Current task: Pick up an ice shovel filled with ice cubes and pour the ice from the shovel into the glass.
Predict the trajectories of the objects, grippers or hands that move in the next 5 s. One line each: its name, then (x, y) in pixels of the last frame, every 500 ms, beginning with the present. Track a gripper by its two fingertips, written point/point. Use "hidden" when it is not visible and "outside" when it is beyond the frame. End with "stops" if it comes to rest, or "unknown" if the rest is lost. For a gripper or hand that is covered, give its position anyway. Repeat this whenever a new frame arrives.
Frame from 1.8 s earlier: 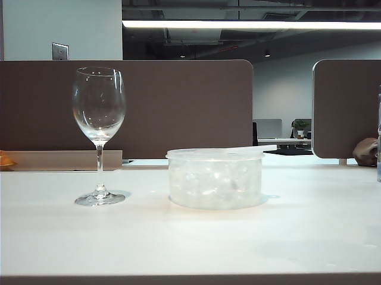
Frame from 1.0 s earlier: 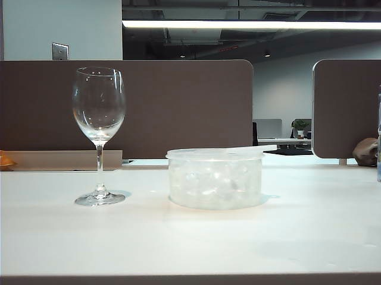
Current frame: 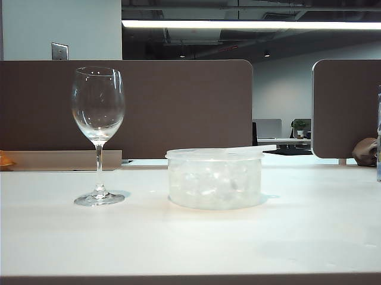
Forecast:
robot's right gripper: outside outside outside outside outside outside outside (329, 93)/(337, 102) (283, 113)/(288, 123) (275, 129)/(283, 145) (273, 131)/(282, 149)

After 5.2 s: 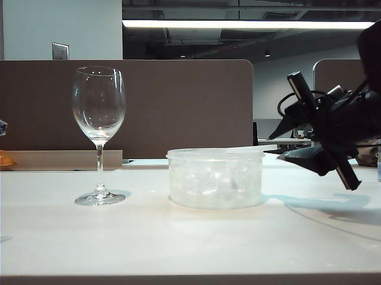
translucent plastic ice shovel: (221, 157) (221, 157) (221, 157) (221, 153) (222, 151) (223, 151) (223, 149) (223, 132) (223, 118) (222, 116) (215, 100)
scoopful of clear ice cubes: (203, 164) (203, 164) (203, 164) (204, 161) (206, 160) (207, 160) (207, 158) (207, 138) (208, 123) (208, 121) (200, 106)
robot's right gripper: (268, 138)/(278, 156) (261, 132)/(270, 151) (261, 142)/(268, 156) (260, 134)/(263, 140) (262, 133)/(263, 136) (264, 133)/(264, 137) (264, 133)/(265, 137) (269, 119)/(269, 122) (271, 108)/(271, 112) (270, 109)/(270, 112) (259, 88)/(259, 91)

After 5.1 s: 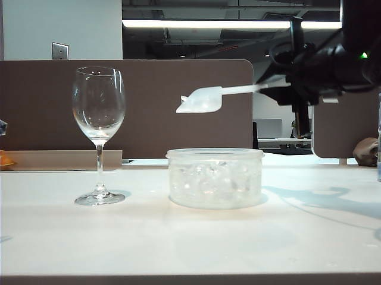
translucent plastic ice shovel: (214, 97) (198, 64) (172, 43) (138, 37) (136, 56) (138, 54) (150, 55) (213, 98) (233, 149) (226, 162) (226, 162)
scoopful of clear ice cubes: (198, 103) (183, 70) (156, 50) (119, 45) (111, 66) (109, 76) (103, 124) stops
robot's right gripper: (256, 85)/(256, 89) (242, 41)/(242, 44) (212, 31)/(213, 34) (180, 24)/(180, 28) (177, 36)/(177, 39) (176, 27)/(177, 31) (174, 25)/(175, 28) (245, 58)/(246, 61) (261, 123)/(263, 126) (272, 106)/(280, 117) (316, 111)/(317, 113)

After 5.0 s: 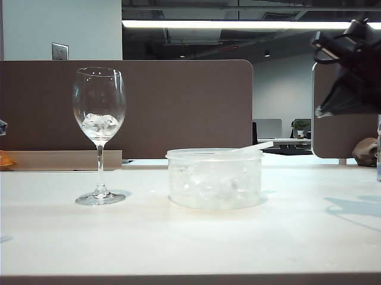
robot's right gripper: (316, 112)/(318, 113) (376, 98)/(378, 98) outside outside outside outside outside outside outside stops

